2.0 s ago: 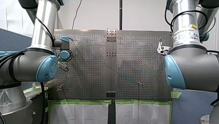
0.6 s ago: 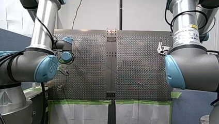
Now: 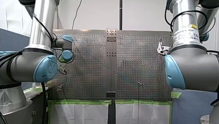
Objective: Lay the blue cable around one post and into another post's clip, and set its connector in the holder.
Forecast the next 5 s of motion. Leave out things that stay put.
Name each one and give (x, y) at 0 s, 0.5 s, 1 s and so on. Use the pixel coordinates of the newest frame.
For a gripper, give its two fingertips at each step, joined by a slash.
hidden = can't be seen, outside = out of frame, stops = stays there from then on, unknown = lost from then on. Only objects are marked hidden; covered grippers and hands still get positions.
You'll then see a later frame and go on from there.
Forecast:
left gripper: (70, 56)/(72, 57) (69, 49)/(71, 49) (68, 42)/(70, 42) (68, 34)/(70, 35) (68, 27)/(70, 27) (68, 27)/(70, 27) (68, 31)/(70, 31) (68, 35)/(70, 35) (67, 37)/(69, 37) (66, 37)/(68, 37) (65, 37)/(66, 37)

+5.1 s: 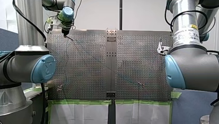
left gripper: (64, 37)/(66, 37) (64, 37)/(66, 37) (65, 37)/(67, 37) (72, 44)/(73, 44) (76, 59)/(78, 59) (80, 73)/(82, 73) (84, 87)/(86, 87) (85, 100)/(87, 99) (92, 90)/(93, 88) (95, 85)/(97, 77) (97, 81)/(98, 73)

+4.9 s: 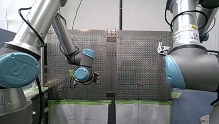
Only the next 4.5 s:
left gripper: (97, 82)/(98, 74) (98, 77)/(98, 70) (99, 75)/(98, 67) stops

